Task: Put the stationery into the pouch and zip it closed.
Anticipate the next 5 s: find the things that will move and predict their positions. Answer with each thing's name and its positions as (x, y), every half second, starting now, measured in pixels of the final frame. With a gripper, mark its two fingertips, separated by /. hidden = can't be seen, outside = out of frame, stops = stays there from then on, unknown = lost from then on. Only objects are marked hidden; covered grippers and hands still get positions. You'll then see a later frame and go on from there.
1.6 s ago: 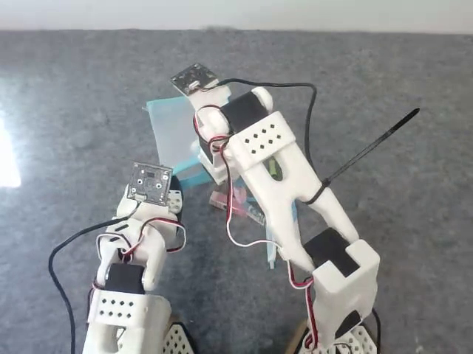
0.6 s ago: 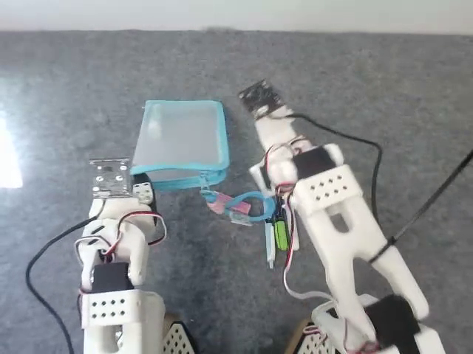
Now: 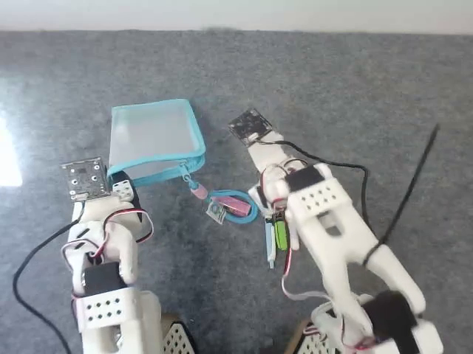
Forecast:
translucent blue zipper pouch: (156, 142) (158, 141) (169, 139) (189, 138) (194, 139) stops
cream and lilac pen: (291, 206) (291, 206) (295, 201) (284, 194) (250, 199) (228, 198) (199, 168) (187, 145) (192, 139) stops
green and white glue stick: (123, 128) (123, 128) (131, 127) (149, 125) (157, 124) stops
left gripper: (112, 171)/(117, 170) (116, 170)/(120, 169) (132, 169)/(136, 169) (158, 170)/(162, 171) (163, 172)/(168, 173) stops
right gripper: (262, 181)/(281, 170) (275, 194)/(292, 187) (289, 198)/(302, 194) (284, 199)/(292, 195) (251, 208)/(259, 201) (225, 201)/(232, 194) (208, 167)/(222, 157) (227, 161)/(245, 151) (264, 191)/(282, 183) (273, 204)/(286, 199) (264, 207)/(274, 203)

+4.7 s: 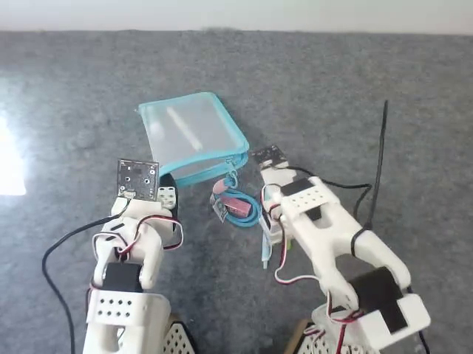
green and black highlighter: (281, 206) (263, 207) (246, 208) (232, 209) hidden (165, 136) stops
light blue pen: (267, 221) (267, 221) (266, 221) (266, 221) (266, 221) (266, 221) (267, 220) (271, 216) (287, 198) (247, 170) (233, 211)
right gripper: (275, 206)/(285, 203) (257, 208)/(266, 203) (240, 209)/(247, 202) (220, 201)/(228, 193) (192, 158)/(205, 148) (215, 159)/(233, 149) (247, 214)/(264, 204) (257, 220)/(273, 210) (285, 200)/(292, 197) (253, 186)/(262, 180) (222, 208)/(229, 201)

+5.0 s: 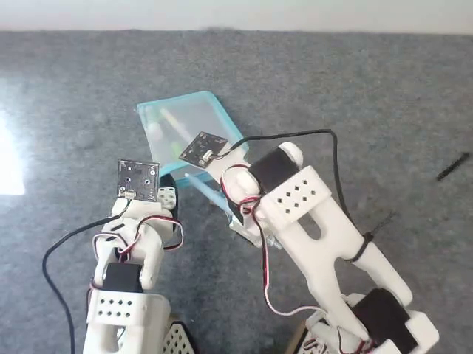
translucent blue zipper pouch: (192, 138) (191, 138) (190, 138) (189, 138) (182, 141) (175, 143) (172, 144) (172, 144) (175, 144) (189, 143) (204, 143)
cream and lilac pen: (188, 139) (187, 137) (187, 135) (187, 133) (181, 135) (174, 136) (171, 136) (171, 136) (174, 136) (186, 135) (199, 134)
green and black highlighter: (165, 135) (164, 135) (163, 135) (162, 135) (157, 135) (152, 136) (150, 136) (150, 136) (152, 136) (164, 136) (176, 136)
light blue pen: (233, 211) (219, 190) (205, 169) (191, 148) (181, 142) (169, 140) (164, 140) (164, 140) (164, 140) hidden hidden
green and white glue stick: (152, 125) (151, 125) (150, 125) (149, 125) (146, 124) (143, 124) (142, 125) (142, 125) (144, 125) (156, 124) (167, 123)
left gripper: (163, 172)/(168, 173) (163, 172)/(168, 173) (163, 172)/(168, 173) (163, 172)/(168, 173) (146, 170)/(150, 170) (132, 169)/(136, 169) (127, 169)/(132, 169) (127, 169)/(132, 169) (131, 169)/(135, 169) (149, 171)/(154, 172) (168, 173)/(172, 174)
right gripper: (222, 208)/(229, 201) (224, 186)/(235, 178) (225, 164)/(240, 155) (226, 142)/(245, 131) (226, 182)/(244, 169) (224, 199)/(240, 184) (221, 202)/(236, 187) (220, 206)/(232, 192) (219, 208)/(228, 195) (217, 204)/(226, 192) (215, 200)/(224, 189)

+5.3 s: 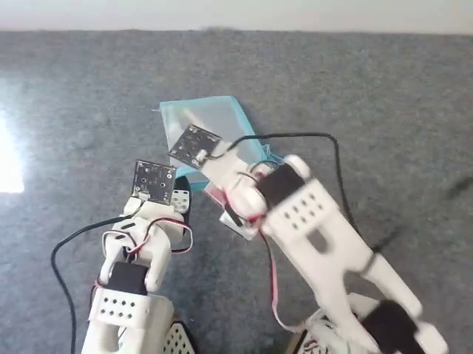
translucent blue zipper pouch: (212, 142) (210, 142) (205, 140) (207, 141) (207, 141) (202, 143) (197, 144) (198, 144) (207, 148) (218, 153) (236, 161)
cream and lilac pen: (206, 133) (202, 133) (196, 127) (203, 127) (208, 127) (207, 128) (204, 130) (206, 130) (216, 133) (231, 138) (255, 147)
green and black highlighter: (183, 136) (182, 136) (175, 135) (178, 135) (178, 135) (175, 135) (174, 135) (175, 135) (183, 137) (196, 140) (222, 143)
light blue pen: hidden hidden hidden hidden (214, 138) (212, 138) (208, 140) (210, 141) (219, 143) (231, 147) (251, 156)
pink eraser: (223, 198) hidden hidden hidden (195, 135) (191, 136) (187, 137) (189, 137) (197, 137) (210, 139) (234, 148)
green and white glue stick: (174, 123) (169, 125) (160, 127) (165, 125) (167, 125) (165, 125) (163, 125) (165, 125) (174, 126) (189, 127) (218, 131)
left gripper: (179, 174)/(183, 176) (183, 175)/(187, 176) (185, 173)/(189, 174) (184, 173)/(189, 175) (180, 174)/(184, 175) (167, 173)/(171, 174) (157, 171)/(162, 172) (159, 171)/(163, 172) (165, 172)/(169, 172) (172, 173)/(176, 174) (183, 178)/(187, 179)
right gripper: (214, 198)/(223, 187) (208, 171)/(219, 163) (197, 146)/(217, 135) (209, 142)/(229, 129) (234, 151)/(256, 135) (256, 168)/(286, 151) (243, 168)/(282, 145) (234, 165)/(266, 136) (235, 173)/(256, 155) (235, 182)/(246, 174) (239, 194)/(247, 187)

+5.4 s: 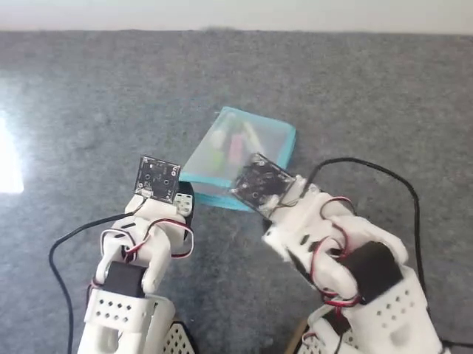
translucent blue zipper pouch: (239, 160) (251, 171) (233, 168) (224, 167) (223, 164) (226, 158) (225, 138) (222, 129) (222, 140) (226, 141) (229, 143)
cream and lilac pen: (258, 148) (272, 161) (256, 159) (246, 156) (245, 153) (248, 150) (251, 142) hidden hidden hidden (256, 136)
green and black highlighter: (225, 144) (239, 153) (224, 152) (214, 149) (214, 148) (214, 144) (215, 127) (213, 119) (214, 131) (219, 131) (223, 131)
light blue pen: (252, 156) (264, 168) (250, 167) (240, 164) (240, 160) (242, 158) (247, 148) hidden hidden hidden (251, 142)
pink eraser: (236, 149) (249, 160) (232, 156) (221, 153) (220, 152) (224, 148) (228, 140) hidden hidden hidden (234, 136)
green and white glue stick: (222, 132) (239, 139) (222, 136) (211, 133) (210, 133) (213, 129) (214, 124) hidden hidden hidden (223, 117)
left gripper: (184, 179)/(188, 181) (196, 187)/(200, 189) (174, 186)/(179, 187) (166, 184)/(170, 186) (166, 184)/(171, 185) (158, 176)/(181, 180) (152, 164)/(203, 176) (174, 170)/(223, 187) (190, 175)/(230, 191) (185, 175)/(211, 185) (180, 175)/(191, 179)
right gripper: (260, 184)/(268, 178) (209, 196)/(214, 190) (228, 206)/(240, 194) (240, 223)/(263, 202) (240, 222)/(253, 187) (240, 202)/(248, 190) (244, 162)/(251, 156) (237, 146)/(243, 141) (237, 157)/(243, 152) (239, 162)/(245, 157) (241, 167)/(247, 162)

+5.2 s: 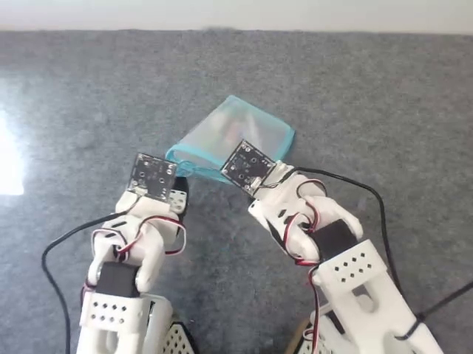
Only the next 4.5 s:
translucent blue zipper pouch: (231, 143) (236, 143) (225, 155) (257, 159) stops
cream and lilac pen: (256, 136) (256, 135) (245, 147) (271, 142) stops
green and black highlighter: (225, 131) (225, 130) (214, 136) (240, 141) stops
light blue pen: (251, 142) (249, 141) (238, 155) (268, 154) stops
pink eraser: (234, 136) (237, 135) (230, 142) (256, 145) stops
green and white glue stick: (223, 117) (223, 117) (216, 118) (233, 121) stops
left gripper: (178, 175)/(183, 176) (163, 172)/(168, 173) (156, 170)/(169, 174) (178, 177)/(220, 193) (161, 169)/(211, 179) (160, 177)/(212, 189) (168, 190)/(215, 219) (171, 193)/(215, 233) stops
right gripper: (242, 169)/(248, 164) (272, 166)/(283, 158) (307, 164)/(332, 153) (308, 170)/(332, 160) (311, 189)/(331, 182) (322, 210)/(334, 206) (332, 223)/(339, 220) stops

